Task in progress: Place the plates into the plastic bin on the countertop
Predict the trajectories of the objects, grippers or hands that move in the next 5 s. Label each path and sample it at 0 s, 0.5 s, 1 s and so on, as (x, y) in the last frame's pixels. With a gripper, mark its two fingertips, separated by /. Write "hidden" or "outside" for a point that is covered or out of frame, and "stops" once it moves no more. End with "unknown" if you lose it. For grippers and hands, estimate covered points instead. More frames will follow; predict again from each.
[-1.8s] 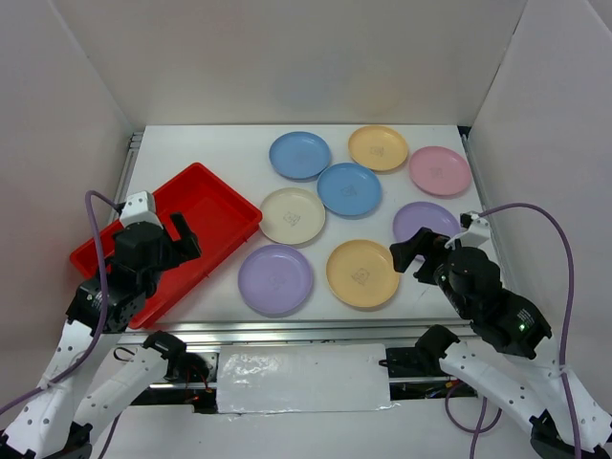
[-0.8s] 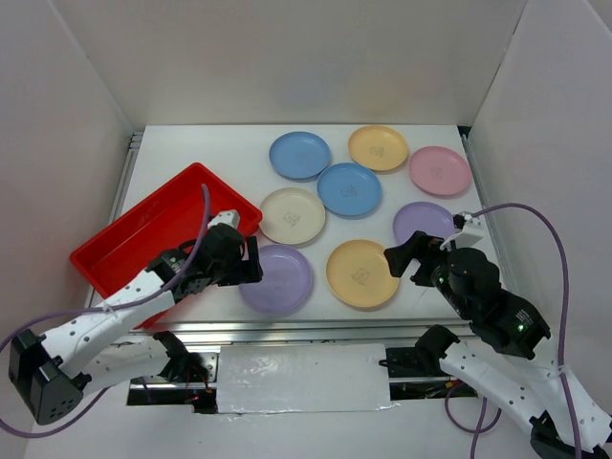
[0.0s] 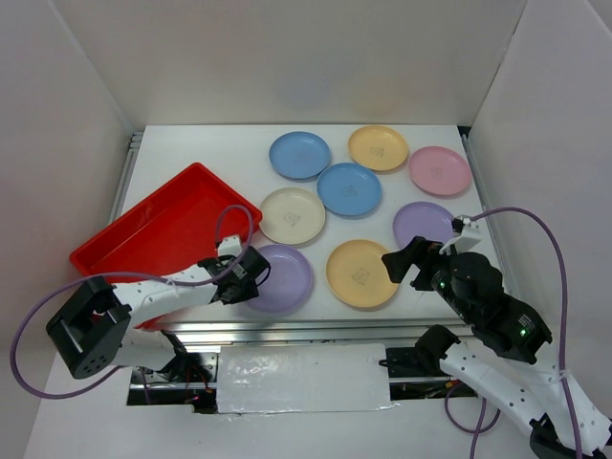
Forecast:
purple plate: (275, 279) (280, 290) (248, 221) (187, 194) (190, 206) (193, 214) stops
yellow plate: (362, 273) (362, 273) (362, 273) (362, 273) (362, 273) (362, 273) (362, 273) (362, 273) (290, 212) (202, 194) (192, 213)
robot's left gripper: (235, 295)/(251, 290) (243, 292)/(243, 292) (210, 234)/(210, 234) (155, 212)/(155, 212) (157, 224)/(167, 211) (218, 211)/(249, 198) (306, 257)/(338, 259) (322, 268)/(327, 268) (277, 232)/(277, 232) (153, 213)/(153, 213) (147, 229)/(170, 205)
robot's right gripper: (382, 253)/(413, 257) (383, 253)/(413, 257) (374, 248)/(404, 252) (366, 247)/(395, 249) (362, 244)/(390, 246) (367, 242)/(395, 246) (384, 241)/(412, 248) (386, 244)/(414, 251) (384, 244)/(412, 251) (373, 243)/(403, 249) (370, 244)/(399, 249)

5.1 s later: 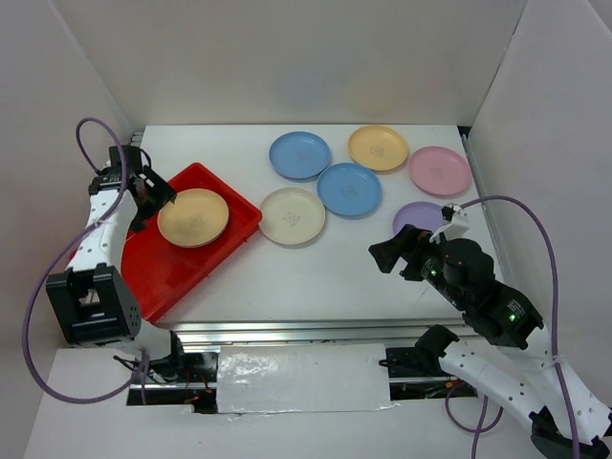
cream plate: (292, 216) (292, 216) (292, 216) (296, 225) (293, 248) (291, 250) (227, 210) (192, 209) (192, 217) stops
robot's left gripper: (148, 225)/(172, 201) (204, 230)/(239, 220) (193, 242)/(230, 236) (187, 250)/(223, 242) (202, 248)/(238, 243) (235, 252)/(256, 252) (199, 222)/(199, 222) (157, 230)/(157, 230) (144, 232)/(168, 207) (216, 252)/(249, 247) (217, 261)/(252, 261)
robot's right gripper: (370, 244)/(399, 249) (327, 230)/(357, 239) (317, 211)/(339, 220) (329, 228)/(330, 229) (339, 251)/(339, 251) (331, 244)/(331, 244) (319, 235)/(350, 242) (326, 240)/(356, 247) (329, 238)/(359, 245) (373, 202)/(398, 222) (371, 195)/(392, 209)

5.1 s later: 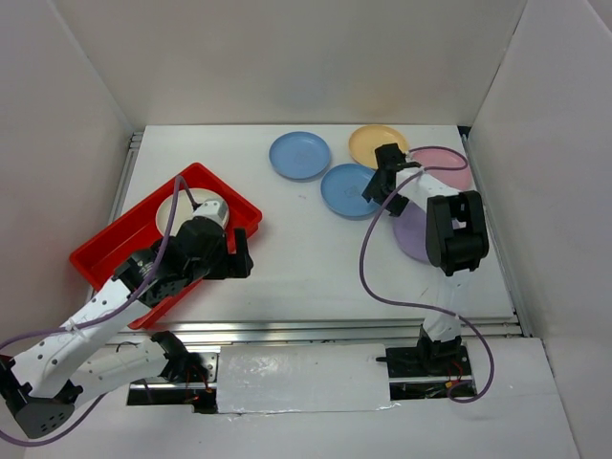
blue plate: (353, 190) (352, 190) (342, 201) (319, 224) (267, 225) (208, 202) (184, 214) (191, 213) stops
robot's left gripper: (217, 262)/(252, 262) (214, 264)/(249, 264) (212, 263)/(248, 263) (235, 233)/(271, 232) (250, 231)/(250, 231) (154, 215)/(154, 215) (147, 233)/(170, 209) (223, 234)/(256, 228) (271, 259)/(306, 263) (266, 263)/(300, 268) (253, 262)/(287, 264)
robot's right gripper: (372, 200)/(392, 213) (372, 200)/(382, 206) (375, 208)/(375, 208) (343, 226)/(343, 226) (328, 235)/(328, 235) (335, 238)/(365, 246) (340, 239)/(370, 247) (397, 234)/(420, 257) (441, 253)/(454, 281) (435, 252)/(444, 268) (430, 246)/(441, 263)

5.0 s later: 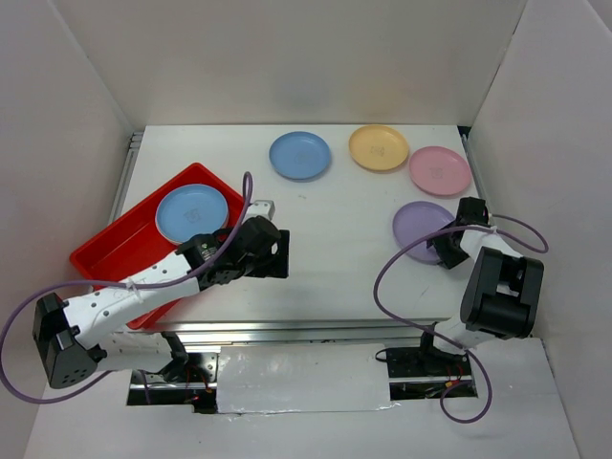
purple plate: (427, 231) (383, 227) (328, 236) (267, 230) (197, 199) (191, 212) stops
blue plate: (299, 155) (299, 155) (299, 155) (299, 155) (299, 155) (299, 155) (299, 155) (299, 155) (301, 156) (294, 188) (278, 221)
robot's left gripper: (252, 262)/(287, 264) (241, 257)/(275, 257) (253, 241)/(285, 240) (258, 231)/(259, 231) (161, 212)/(161, 212) (164, 213)/(190, 190) (214, 228)/(248, 221) (213, 247)/(247, 245) (207, 246)/(241, 243) (202, 235)/(237, 230) (219, 215)/(241, 211)
robot's right gripper: (431, 247)/(441, 263) (426, 247)/(426, 247) (349, 250)/(349, 250) (326, 246)/(355, 256) (336, 251)/(364, 264) (333, 249)/(361, 260) (322, 179)/(344, 196) (314, 148)/(330, 165) (325, 168)/(328, 171) (328, 196)/(328, 196) (312, 225)/(312, 225)

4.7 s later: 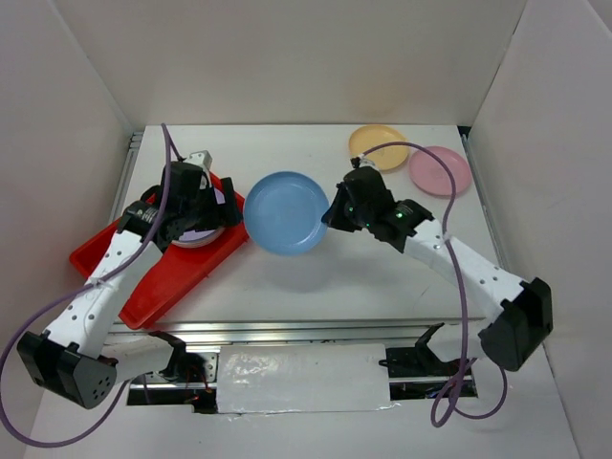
blue plate: (287, 213) (271, 228) (185, 197) (190, 211) (190, 211) (190, 211) (190, 211) (190, 211) hidden (190, 211) (190, 211)
pink plate: (440, 171) (440, 171) (440, 171) (440, 171) (440, 171) (440, 171) (436, 176) (397, 173) (321, 192) (267, 218) (208, 202)
yellow plate: (378, 147) (378, 147) (378, 147) (378, 147) (378, 147) (377, 147) (361, 143) (351, 140) stops
robot's left gripper: (208, 220)/(242, 215) (234, 216)/(234, 216) (153, 214)/(153, 214) (141, 224)/(159, 195) (205, 242)/(237, 235) (219, 250)/(250, 252) (218, 249)/(250, 251) (218, 245)/(250, 246) (240, 217)/(270, 218) (243, 220)/(244, 220) (164, 214)/(165, 213)
robot's right gripper: (324, 218)/(324, 218) (308, 228)/(308, 228) (325, 233)/(352, 243) (330, 235)/(356, 245) (409, 204)/(422, 231) (439, 180)/(441, 207) (436, 194)/(436, 194) (424, 194)/(424, 194) (323, 228)/(323, 228) (309, 231)/(328, 237) (338, 239)/(363, 251)

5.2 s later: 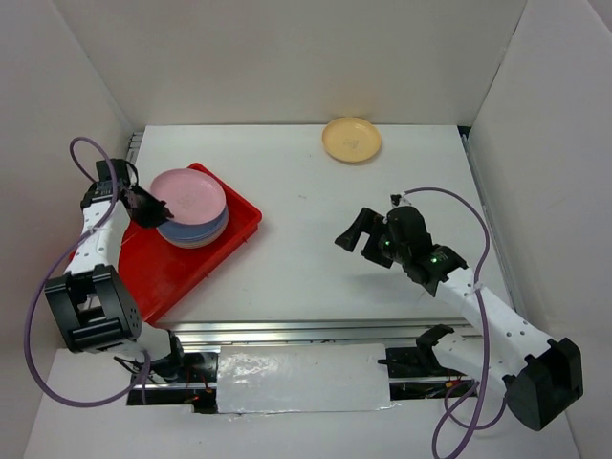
pink plate: (187, 196) (189, 209) stops
yellow plate: (351, 140) (351, 140) (351, 140) (351, 145) (351, 162) (319, 203) (274, 226) (231, 198) (182, 187) (187, 208) (187, 208)
robot's left gripper: (168, 218)/(171, 214) (141, 223)/(165, 197) (185, 242)/(217, 234) (187, 244)/(219, 237) (187, 244)/(219, 237) (207, 224)/(237, 220) (232, 228)/(254, 227) (218, 217)/(219, 216) (162, 208)/(163, 206) (144, 217)/(169, 193) (139, 261)/(176, 249)
robot's right gripper: (338, 239)/(363, 251) (345, 224)/(368, 238) (361, 170)/(375, 192) (368, 155)/(372, 165) (373, 168)/(373, 168) (358, 221)/(358, 221) (316, 228)/(316, 228) (326, 224)/(349, 230) (342, 246)/(364, 253) (347, 241)/(375, 248) (405, 236)/(439, 244)

